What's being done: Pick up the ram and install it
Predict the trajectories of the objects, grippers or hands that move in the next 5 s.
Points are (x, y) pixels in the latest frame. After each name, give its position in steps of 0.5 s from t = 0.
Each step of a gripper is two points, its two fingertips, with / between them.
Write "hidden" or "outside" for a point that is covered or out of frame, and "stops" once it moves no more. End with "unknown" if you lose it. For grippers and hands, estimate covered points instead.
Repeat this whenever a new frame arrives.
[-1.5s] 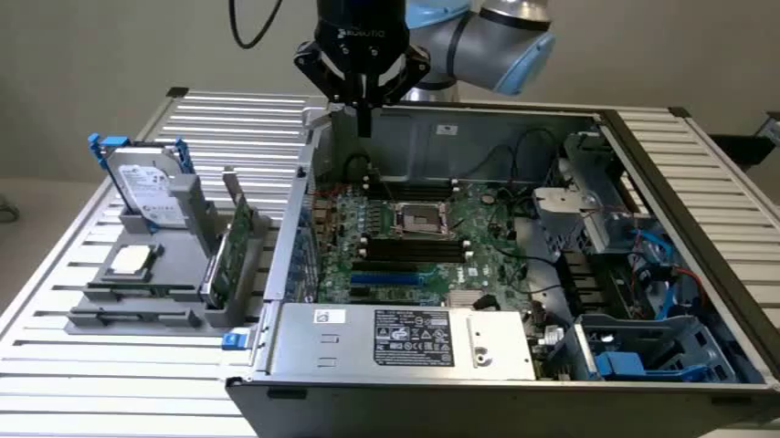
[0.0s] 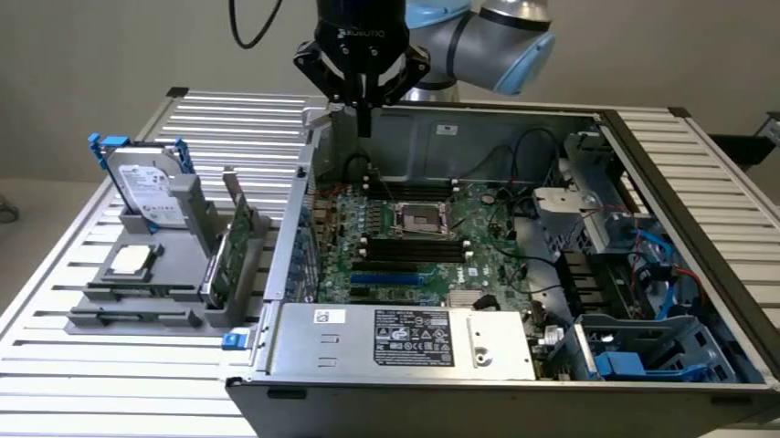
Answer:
gripper: (365, 131)/(364, 131) (347, 131)/(346, 131) (326, 131)/(325, 131) (305, 134)/(305, 134) (285, 138)/(284, 138) (265, 142)/(264, 142) (246, 146)/(245, 146) (226, 150)/(225, 150) (204, 153)/(203, 153) (181, 157)/(181, 157) (160, 165)/(159, 165)

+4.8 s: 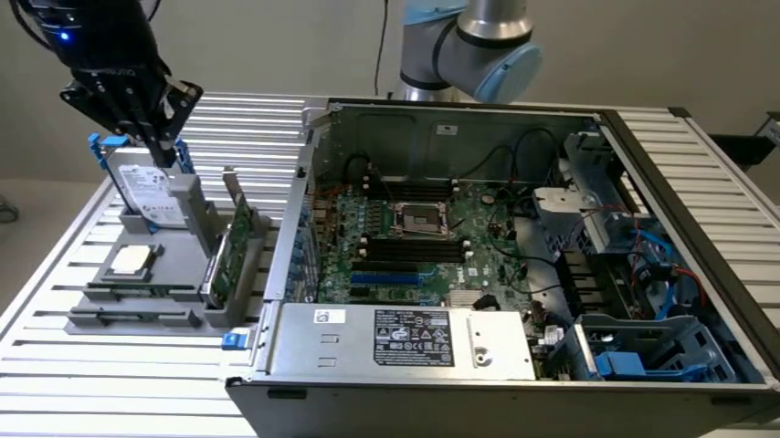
gripper: (168, 161)/(168, 161) (150, 171)/(149, 171) (137, 184)/(137, 184) (129, 198)/(129, 198) (126, 208)/(126, 207) (126, 212)/(125, 212) stops

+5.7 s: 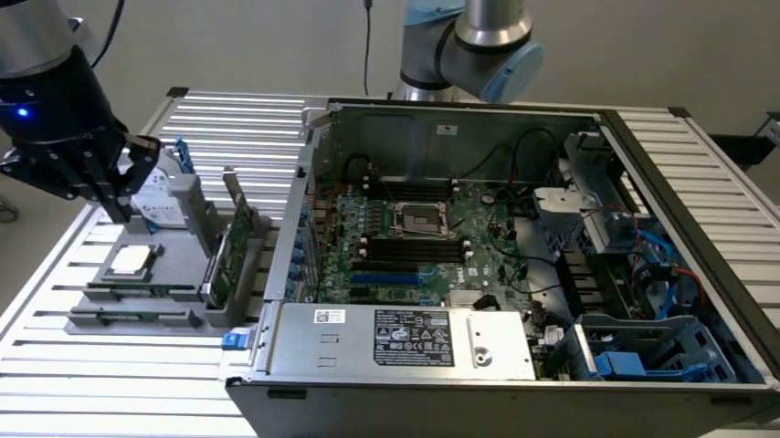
gripper: (123, 217)/(122, 217) (123, 218)/(122, 218) (123, 220)/(122, 220) (123, 222)/(122, 222) (123, 224)/(123, 224) (124, 226)/(123, 226) (124, 228)/(124, 228) (125, 230)/(124, 231) (126, 233)/(125, 233) stops

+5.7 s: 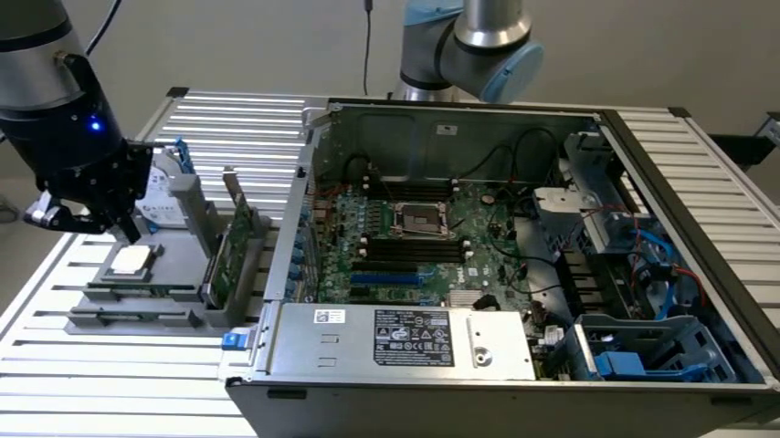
gripper: (128, 239)/(128, 240) (129, 241)/(128, 241) (129, 242)/(129, 242) (129, 243)/(129, 243) (127, 244)/(127, 244) (117, 244)/(113, 251) (110, 249)/(101, 264) (107, 262)/(99, 277) (110, 270)/(102, 285) (115, 275)/(108, 291) (121, 280)/(115, 296)

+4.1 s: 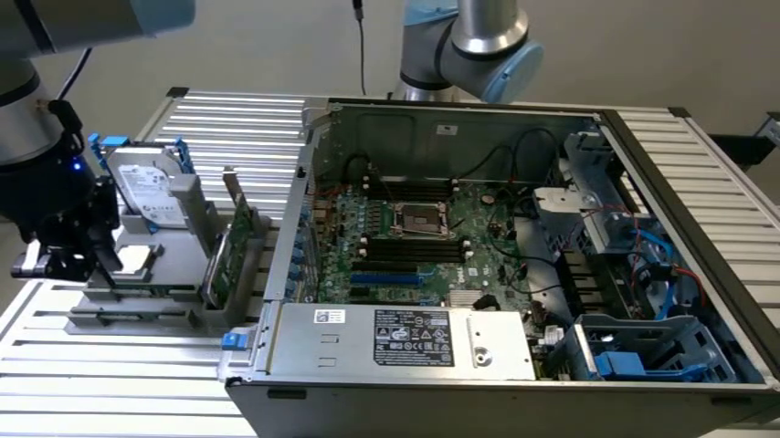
gripper: (111, 271)/(103, 286) (117, 276)/(109, 292) (122, 281)/(116, 297) (124, 290)/(117, 306) (128, 297)/(122, 313) (136, 301)/(130, 317) (140, 305)/(134, 321) (140, 307)/(134, 322) (138, 307)/(132, 322) stops

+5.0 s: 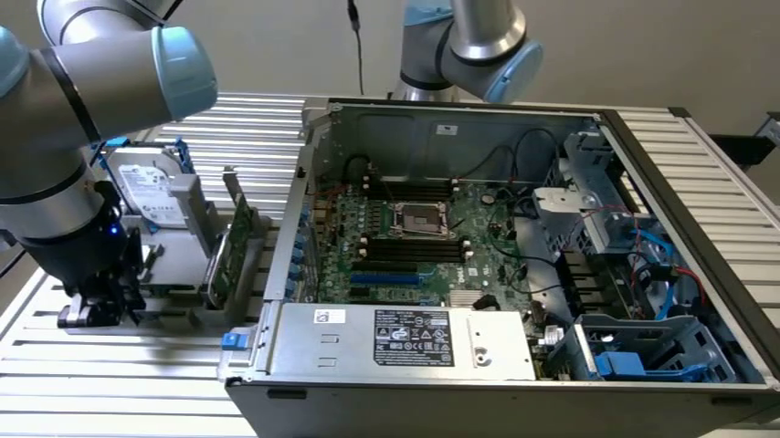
green RAM stick: (135, 316) (135, 316) (135, 316) (135, 315) (134, 314) (131, 312) (123, 302) (114, 291) (109, 281) (121, 268) (132, 255)
gripper: (135, 311)/(128, 326) (135, 311)/(128, 326) (135, 310)/(128, 325) (131, 316)/(130, 320) (130, 316)/(129, 320) (129, 312)/(127, 315) (122, 303)/(120, 306) (113, 292)/(112, 296) (108, 281)/(107, 284) (120, 268)/(119, 271) (134, 254)/(132, 258)

